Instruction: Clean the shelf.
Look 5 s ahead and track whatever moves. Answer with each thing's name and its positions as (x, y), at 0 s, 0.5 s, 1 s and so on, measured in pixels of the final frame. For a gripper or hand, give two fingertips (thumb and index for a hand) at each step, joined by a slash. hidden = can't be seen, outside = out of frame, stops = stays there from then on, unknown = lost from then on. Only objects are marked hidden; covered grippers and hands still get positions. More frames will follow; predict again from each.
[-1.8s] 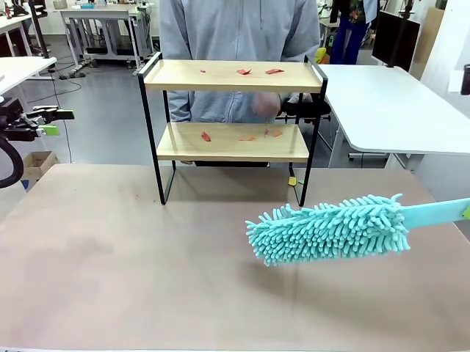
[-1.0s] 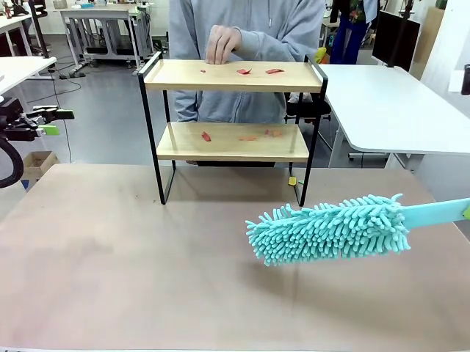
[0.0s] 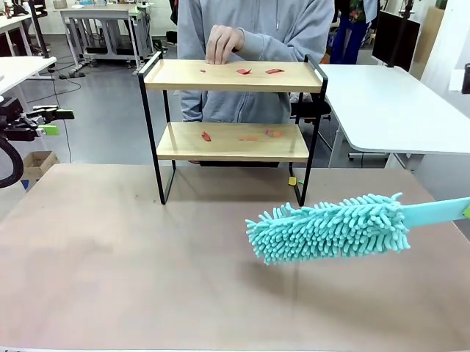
turquoise microfiber duster: (360, 227) (332, 138) (292, 69) (234, 32) (185, 4) (174, 19) (163, 33) (162, 56) (159, 67) (168, 67) (217, 64)
yellow paper scrap: hidden hidden (242, 208) (246, 278) (248, 334) stops
human hand on the right: (216, 62)/(208, 63) (241, 44)/(235, 53) (256, 34)/(252, 47) outside outside outside outside outside outside outside outside
robot's right gripper: (469, 216)/(469, 219) outside (348, 9)/(341, 4) (221, 3)/outside (220, 1)/outside (187, 19)/(178, 15) (172, 45)/(164, 42) (166, 65)/(158, 63) (159, 77)/(152, 75) (156, 76)/(149, 74) (192, 65)/(185, 63)

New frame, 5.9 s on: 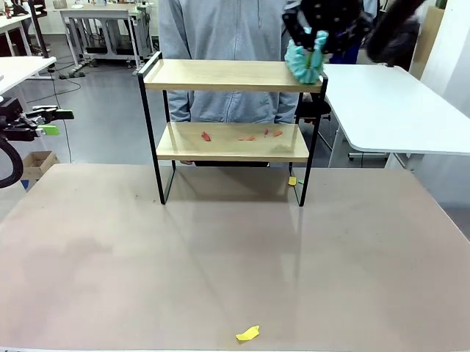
turquoise microfiber duster: (305, 59) (314, 41) (315, 43) (299, 56) (283, 69) (308, 125) (333, 182) (352, 227) stops
red paper scrap: hidden (317, 78) (312, 194) stops
human hand on the right: outside outside outside outside outside outside outside outside outside (214, 110)/(217, 117) (212, 121)/(215, 126)
robot's right gripper: (314, 68)/(307, 66) (326, 50)/(318, 48) (325, 50)/(318, 48) (325, 13)/(318, 10) (352, 67)/(348, 64) (423, 166)/(421, 166) (465, 217)/(465, 218) stops

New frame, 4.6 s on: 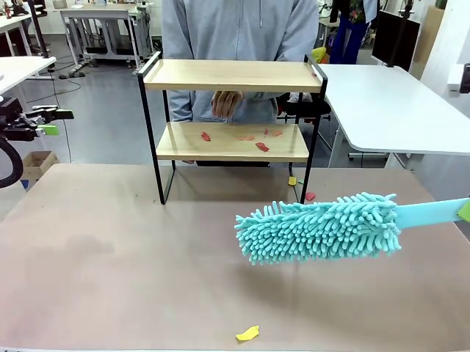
turquoise microfiber duster: (352, 227) (352, 227) (352, 227) (350, 224) (283, 166) (222, 144) (216, 143) (202, 142) (198, 128) (189, 127) (184, 131)
human hand on the right: (214, 110)/(217, 117) (211, 123)/(214, 128) (213, 123)/(215, 128) (211, 123)/(214, 128) (238, 96)/(245, 103) outside outside outside outside outside outside
robot's right gripper: (463, 219)/(463, 220) (463, 219)/(463, 220) (463, 219)/(463, 220) (460, 218)/(460, 219) (359, 178)/(356, 178) (268, 168)/(263, 168) (254, 169)/(248, 169) (234, 178)/(228, 177) (209, 158)/(203, 156) (184, 139)/(178, 137) (172, 151)/(166, 149)

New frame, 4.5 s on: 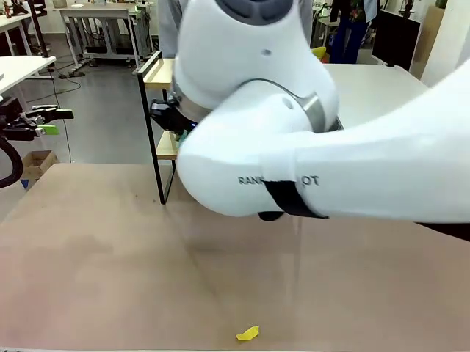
turquoise microfiber duster: (189, 127) (184, 131) (182, 136) (184, 136) (224, 136) (260, 134) (293, 135) (312, 137) (314, 138) (296, 141) (280, 152)
two-tier wooden shelf: (233, 123) (233, 123) (233, 123) (233, 123) (233, 123) (233, 123) (233, 124) (248, 127) stops
tiny red paper scrap: hidden (314, 74) (314, 74) (314, 74) hidden hidden (315, 74) (331, 78) (335, 78) stops
red paper scrap: hidden hidden hidden hidden hidden hidden (297, 165) (313, 186) (316, 191) stops
robot's right gripper: (184, 139)/(178, 137) (172, 151)/(166, 149) (166, 166)/(160, 164) (167, 167)/(161, 165) (212, 169)/(207, 167) (248, 164)/(244, 162) (300, 170)/(295, 168) (325, 174)/(319, 172) (320, 175)/(315, 173) (310, 169)/(304, 167) (314, 180)/(308, 179)

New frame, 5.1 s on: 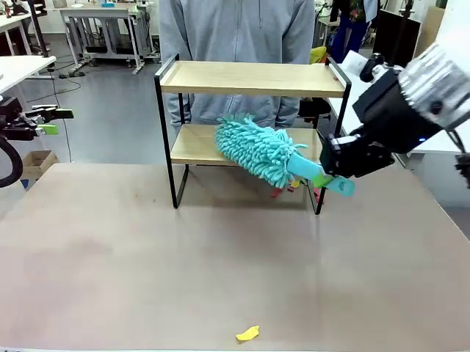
turquoise microfiber duster: (279, 156) (312, 221) (363, 262) (365, 262) (366, 263) (362, 251) (339, 203) (303, 188) (289, 184) stops
robot's left gripper: (59, 131)/(74, 116) (59, 131)/(74, 116) (59, 131)/(74, 116) (59, 131)/(74, 116) (59, 131)/(74, 116) (59, 132)/(74, 116) (66, 149)/(87, 131) (77, 181)/(95, 158) (88, 183)/(106, 162) (108, 188)/(126, 165) (163, 203)/(178, 180)
robot's right gripper: (319, 185)/(314, 184) (379, 240)/(375, 241) (468, 275)/(465, 278) outside outside outside/(469, 276) (419, 213)/(418, 215) (385, 195)/(386, 198) (372, 189)/(374, 193) (376, 190)/(378, 194) (376, 191)/(378, 195)

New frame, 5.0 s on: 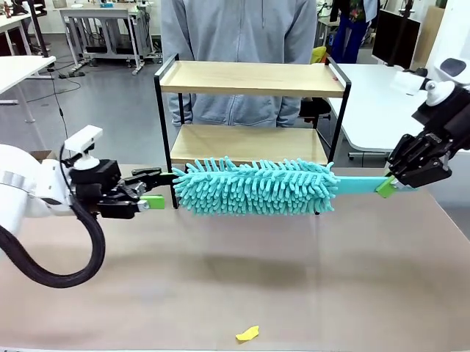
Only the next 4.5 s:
turquoise microfiber duster: (289, 186) (289, 186) (289, 187) (289, 188) (289, 188) (290, 190) (292, 192) (292, 193) (264, 132) (157, 28)
robot's left gripper: (163, 203)/(178, 180) (188, 208)/(196, 183) (207, 212)/(215, 186) (220, 205)/(223, 193) (222, 201)/(223, 195) (222, 200)/(223, 195) (222, 201)/(223, 196) (222, 201)/(223, 197) (206, 154)/(206, 150) (121, 27)/(119, 25)
robot's right gripper: (376, 191)/(378, 195) (376, 191)/(378, 194) (376, 191)/(378, 194) (376, 191)/(378, 195) (377, 192)/(379, 196) (377, 182)/(388, 201) (405, 137)/(417, 151) outside outside outside

